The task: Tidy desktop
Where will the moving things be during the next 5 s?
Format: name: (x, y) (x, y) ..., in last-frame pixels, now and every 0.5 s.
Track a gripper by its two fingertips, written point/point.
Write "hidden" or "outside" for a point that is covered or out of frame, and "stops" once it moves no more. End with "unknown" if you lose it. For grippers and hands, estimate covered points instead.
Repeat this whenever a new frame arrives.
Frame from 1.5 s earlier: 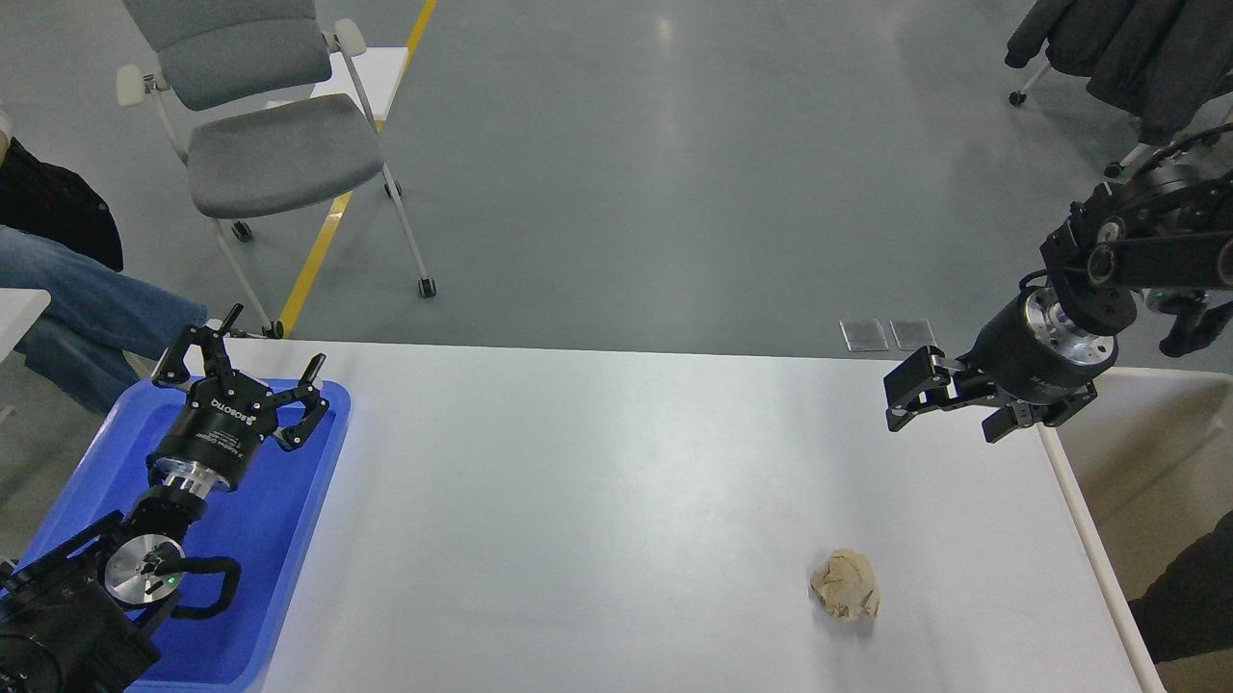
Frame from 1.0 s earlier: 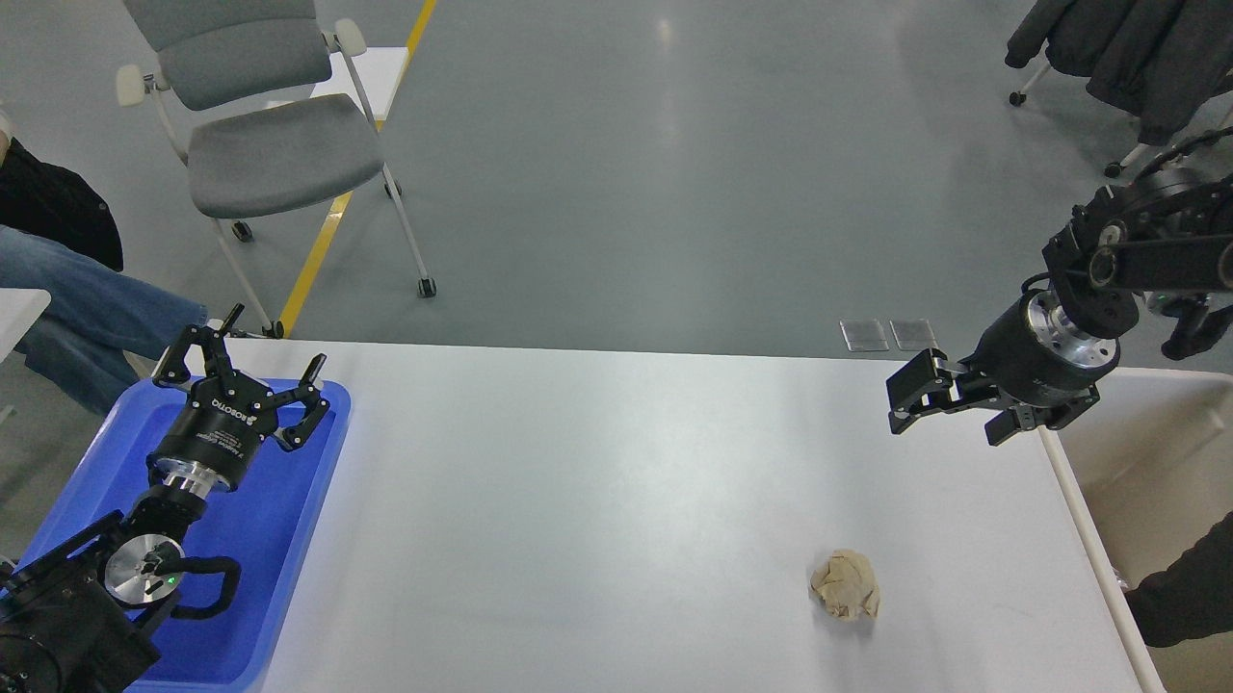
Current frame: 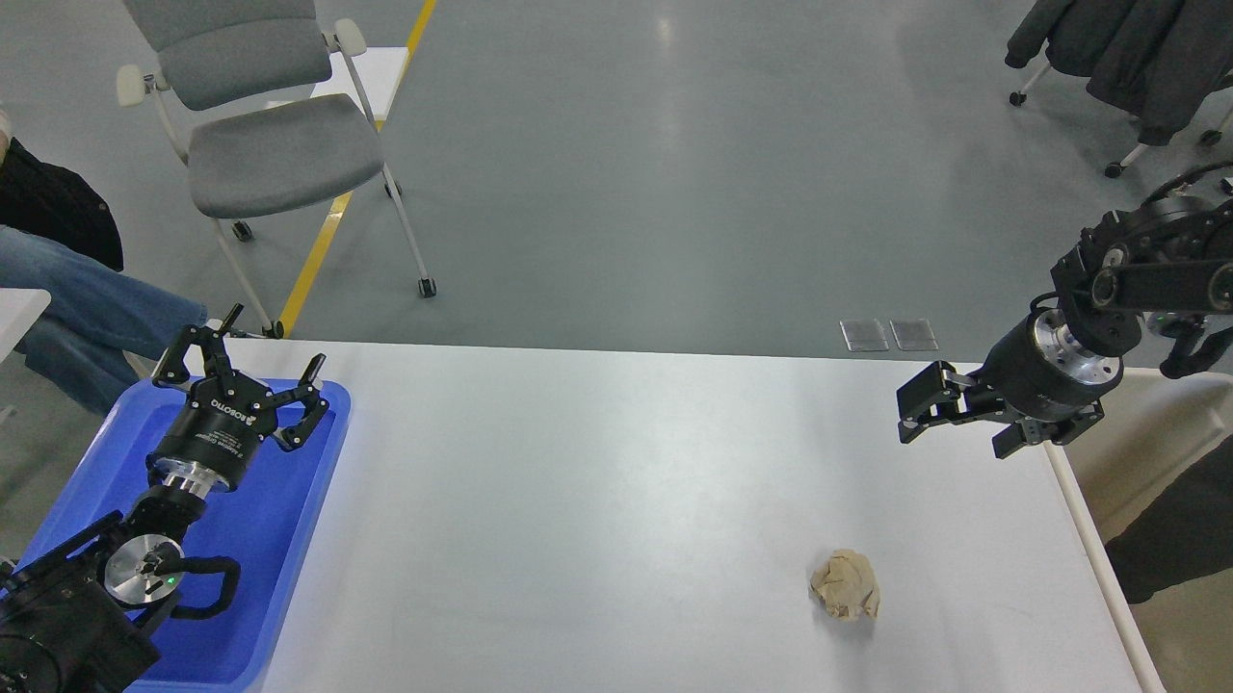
crumpled brown paper ball: (844, 585) (844, 585) (844, 585) (844, 585) (848, 586) (865, 590) (888, 567) (929, 524) (1009, 407) (1105, 307) (1198, 270)
robot's right gripper: (893, 427)/(977, 442) (874, 429)/(955, 446) (828, 489)/(904, 497) (806, 542)/(878, 549) (808, 549)/(878, 556) (826, 578)/(884, 582) (858, 584)/(858, 584) (903, 522)/(903, 522) (973, 391)/(973, 391) (1037, 299)/(1037, 299) (1199, 258)/(1199, 258)

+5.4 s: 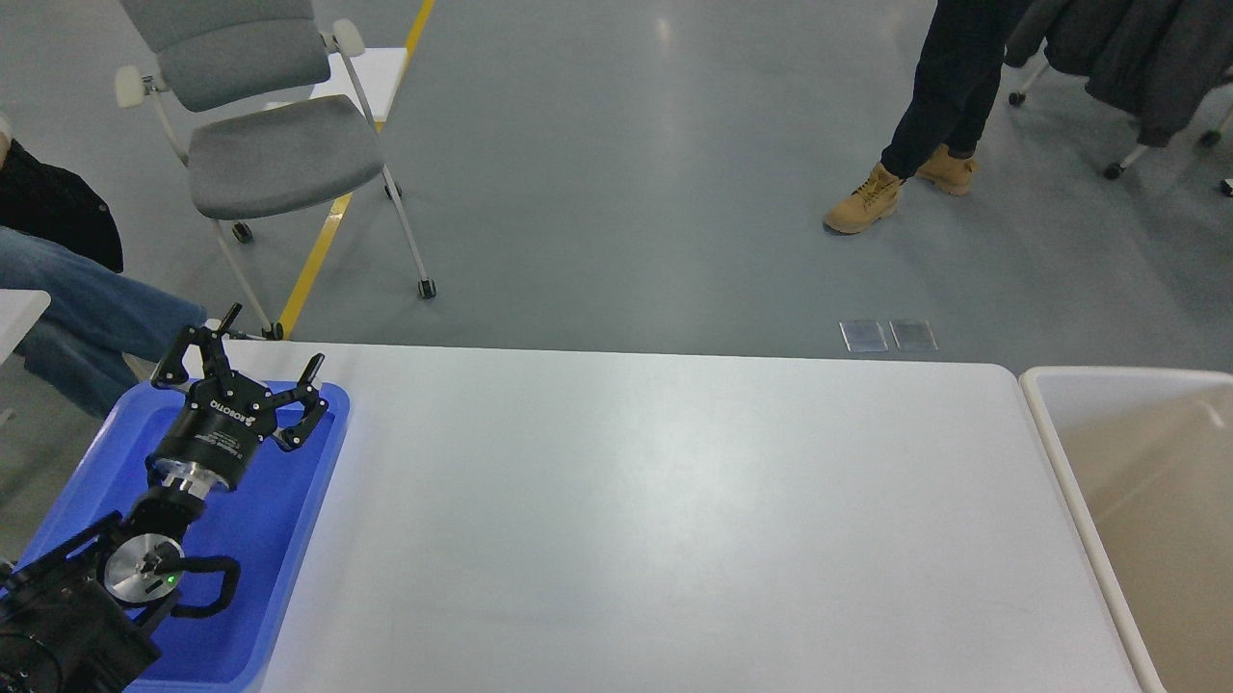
crumpled brown paper ball: hidden hidden (1198, 535) (1141, 560) hidden hidden hidden hidden hidden hidden hidden
robot's right gripper: outside outside (1189, 510)/(1212, 529) (1185, 477)/outside outside (1157, 161)/(1227, 214) (975, 175)/(1024, 233) (916, 106)/(884, 192) (1046, 97)/(958, 157) (1081, 258)/(996, 299) (1073, 317)/(995, 358)

